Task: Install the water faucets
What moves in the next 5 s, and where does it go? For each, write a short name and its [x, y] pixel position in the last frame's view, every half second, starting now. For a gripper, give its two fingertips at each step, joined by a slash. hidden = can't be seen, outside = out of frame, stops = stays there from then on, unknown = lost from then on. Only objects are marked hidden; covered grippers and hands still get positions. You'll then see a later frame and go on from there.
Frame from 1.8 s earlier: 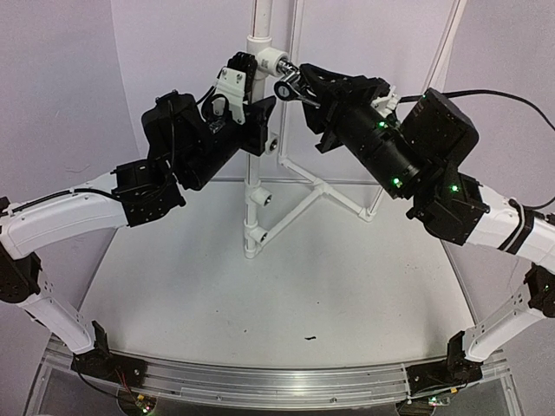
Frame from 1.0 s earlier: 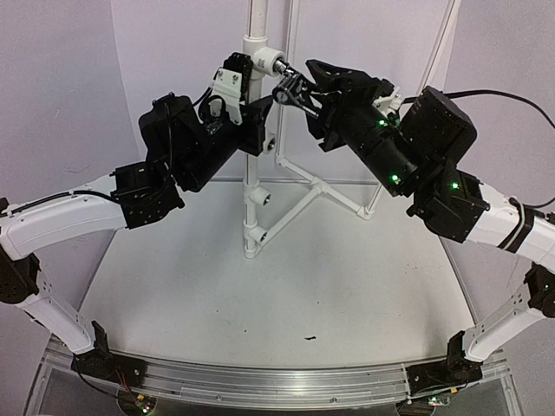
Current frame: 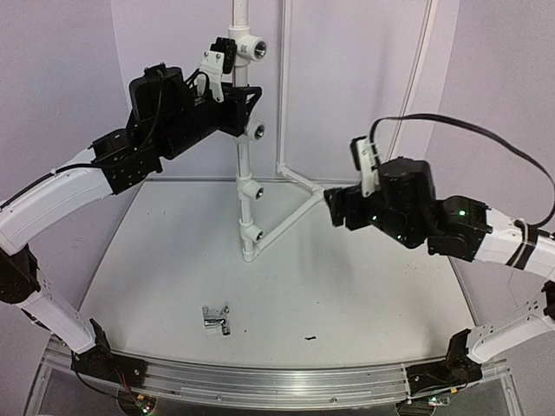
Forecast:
chrome lever faucet: [217, 320] [217, 320] [221, 316] [232, 303] [243, 290] [252, 268] [249, 234] [238, 218] [242, 227] [250, 259] [254, 269]
left gripper: [261, 88]/[244, 87] [255, 84]/[239, 83] [255, 89]/[238, 87] [260, 108]/[240, 102] [264, 127]/[242, 117] [243, 144]/[226, 133] [213, 176]/[208, 172] [242, 223]/[237, 224] [245, 231]/[241, 228] [249, 264]/[249, 259] [252, 277]/[252, 270]
right gripper: [325, 192]/[334, 191] [228, 296]/[238, 295] [213, 313]/[222, 315] [231, 307]/[239, 307] [250, 301]/[256, 299] [262, 285]/[268, 282] [256, 256]/[264, 253] [237, 247]/[249, 243] [224, 271]/[252, 265] [269, 256]/[289, 233] [250, 292]/[257, 275]

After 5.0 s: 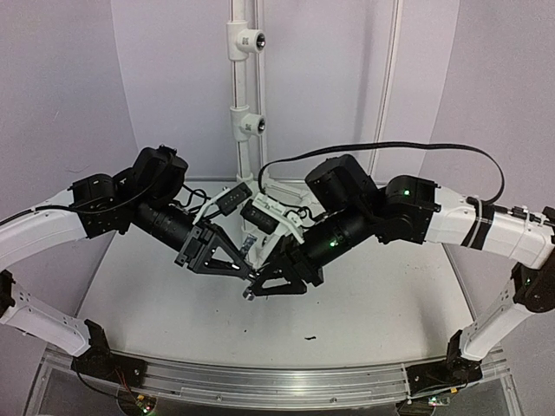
chrome lever faucet: [254, 269] [252, 270] [260, 265] [301, 235] [307, 222] [318, 195] [323, 181] [325, 174] [339, 131] [351, 111] [382, 127]
white pipe frame: [266, 129] [266, 129] [266, 129] [266, 129] [266, 129] [266, 129] [269, 130] [272, 131] [287, 139] [290, 141] [304, 144]
left gripper: [252, 276]/[252, 270] [249, 277]/[249, 271] [251, 270]/[248, 263] [233, 201]/[230, 195] [237, 166]/[234, 162] [252, 101]/[248, 96] [262, 84]/[255, 79] [272, 85]/[261, 80] [292, 96]/[280, 88] [298, 97]/[285, 90] [317, 103]/[304, 95]
right gripper: [251, 292]/[258, 275] [244, 289]/[251, 276] [251, 284]/[258, 274] [291, 249]/[298, 241] [297, 233]/[305, 226] [306, 208]/[314, 201] [311, 196]/[319, 188] [315, 188]/[323, 181] [327, 147]/[334, 136] [339, 121]/[349, 112] [376, 133]/[380, 109]

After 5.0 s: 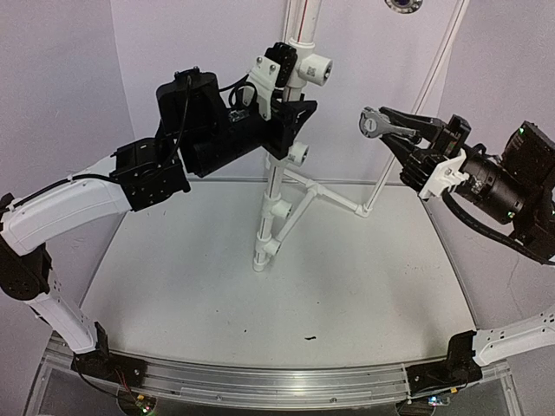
chrome lever faucet: [382, 127] [379, 131] [373, 139] [358, 144] [341, 133] [351, 117] [346, 111] [340, 107] [343, 105] [344, 106] [344, 101]
white pipe frame: [304, 144] [309, 149] stops
blue faucet with chrome knob: [404, 3] [413, 9] [419, 12] [422, 14] [421, 15] [423, 15] [421, 14] [419, 13] stops
left gripper: [317, 103]/[304, 95] [318, 112]/[306, 102] [320, 116]/[308, 105] stops
right gripper: [376, 133]/[380, 109] [373, 135]/[376, 111] [368, 140]/[370, 116] [355, 142]/[357, 118] [341, 133]/[344, 108] [351, 118]/[355, 95] [346, 113]/[350, 89] [339, 112]/[342, 86] [340, 115]/[343, 86] [341, 119]/[343, 88] [335, 113]/[342, 86]

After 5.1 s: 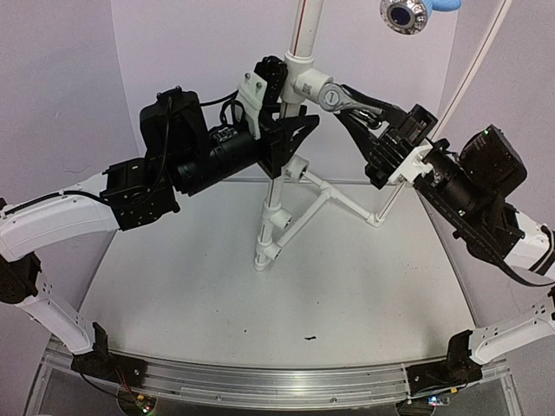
chrome lever faucet: [343, 100] [348, 96] [350, 91] [355, 88] [358, 83] [360, 73] [357, 68] [359, 69] [357, 71] [355, 76] [355, 81]
blue faucet with chrome knob: [415, 14] [415, 13] [407, 9] [407, 9] [404, 7] [396, 4] [393, 2] [395, 2] [397, 2] stops
left gripper: [319, 117]/[306, 107] [319, 116]/[306, 106] [317, 113]/[304, 103] [317, 112]/[304, 102] [317, 110]/[303, 101] [316, 105]/[302, 96] [313, 100]/[299, 93] [314, 99]/[300, 93] [313, 98]/[299, 95] [313, 98]/[299, 96] [315, 101]/[300, 100]
right gripper: [333, 111]/[342, 85] [328, 104]/[342, 85] [324, 99]/[341, 85] [325, 95]/[342, 86] [326, 90]/[340, 83] [328, 80]/[339, 76] [330, 71]/[337, 66] [331, 69]/[337, 68] [335, 65]/[334, 78] [336, 65]/[333, 83] [340, 62]/[336, 86]

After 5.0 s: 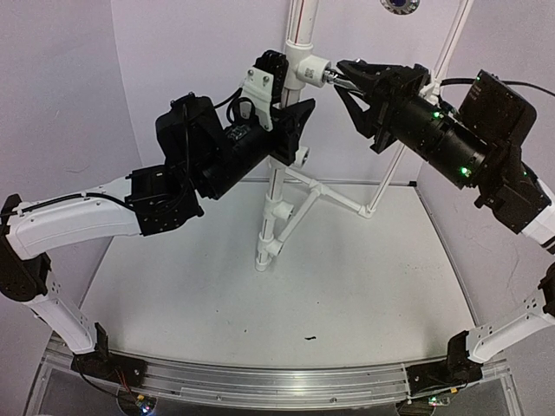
chrome lever faucet: [355, 81] [361, 91] [363, 91] [349, 80] [347, 81] [350, 88] [350, 93] [347, 95] [340, 88] [330, 82] [329, 84]
blue faucet with chrome knob: [400, 4] [409, 10] [411, 8] [390, 2] [388, 2] [393, 3] [397, 3] [397, 3] [388, 2] hidden hidden
left gripper: [315, 101]/[300, 100] [318, 107]/[304, 104] [322, 109]/[306, 105] [312, 101]/[295, 98] [312, 101]/[295, 98] [314, 103]/[297, 99] [316, 104]/[299, 99] [317, 102]/[299, 98] [309, 99]/[292, 95] [302, 96]/[285, 91] [303, 96]/[285, 92]
right gripper: [337, 63]/[334, 85] [374, 36]/[371, 103] [387, 90]/[388, 139] [394, 110]/[403, 95] [339, 142]/[361, 89] [342, 104]/[359, 67] [338, 74]/[350, 63] [361, 65]/[367, 63] [373, 96]/[382, 73] [343, 157]/[358, 91] [311, 130]/[317, 75]

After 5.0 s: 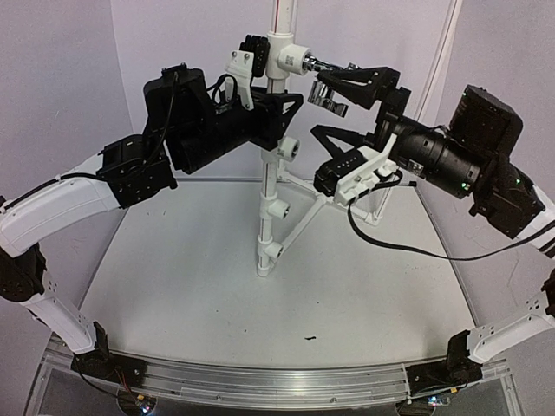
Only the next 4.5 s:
chrome lever faucet: [329, 84] [328, 84] [329, 82] [336, 72] [344, 61] [349, 60] [340, 54] [324, 47] stops
white pipe frame: [298, 144] [297, 144] [298, 143] [298, 143] [299, 143] [298, 143] [292, 141] [280, 139] stops
blue faucet with chrome knob: hidden hidden hidden [375, 0] [389, 2] [393, 4] [386, 3] hidden hidden hidden
left gripper: [303, 96]/[285, 92] [301, 95]/[284, 91] [303, 95]/[285, 91] [305, 97]/[289, 92] [309, 100]/[293, 94] [310, 101]/[294, 95] [304, 96]/[288, 91] [289, 91]/[272, 88] stops
right gripper: [311, 130]/[317, 75] [304, 100]/[309, 58] [300, 94]/[305, 65] [300, 75]/[320, 50] [320, 49]/[343, 41] [327, 44]/[347, 42] [326, 41]/[344, 38] [351, 65]/[384, 58] [302, 72]/[342, 42] [301, 54]/[328, 42]

